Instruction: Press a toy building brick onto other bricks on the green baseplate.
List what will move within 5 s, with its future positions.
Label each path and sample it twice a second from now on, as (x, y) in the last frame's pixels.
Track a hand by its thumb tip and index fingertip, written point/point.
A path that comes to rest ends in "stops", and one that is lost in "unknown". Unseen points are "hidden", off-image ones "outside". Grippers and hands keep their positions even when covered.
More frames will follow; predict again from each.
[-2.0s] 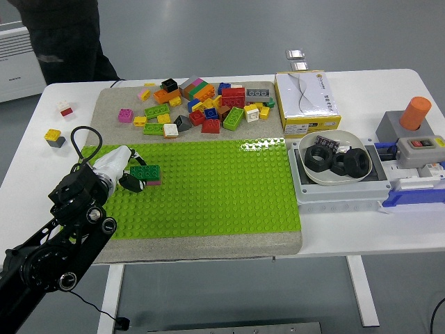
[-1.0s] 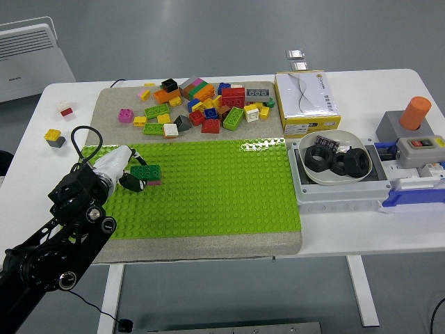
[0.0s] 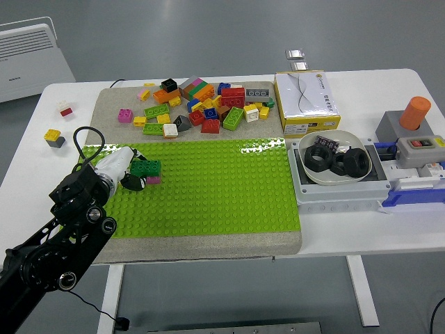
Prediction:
white and black robot hand: (145, 180)/(147, 161) (146, 182)/(147, 162) (146, 185)/(146, 162) (144, 181)/(144, 153) (148, 185)/(149, 153) (142, 192)/(144, 160) (140, 196)/(142, 165) (139, 197)/(142, 165) (137, 196)/(140, 165) (141, 197)/(143, 168) (143, 197)/(144, 170)

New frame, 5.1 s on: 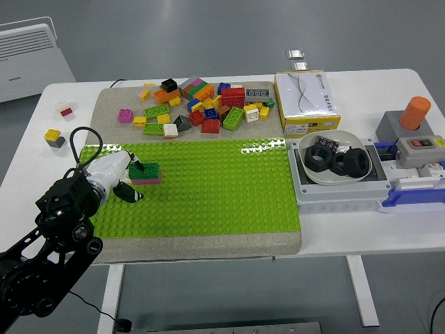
white and black robot hand: (143, 196)/(144, 170) (143, 195)/(144, 170) (144, 194)/(144, 170) (143, 192)/(144, 169) (139, 184)/(139, 162) (120, 174)/(120, 149) (94, 174)/(95, 147) (87, 178)/(89, 158) (90, 186)/(94, 166) (93, 184)/(97, 165) (87, 178)/(93, 159)

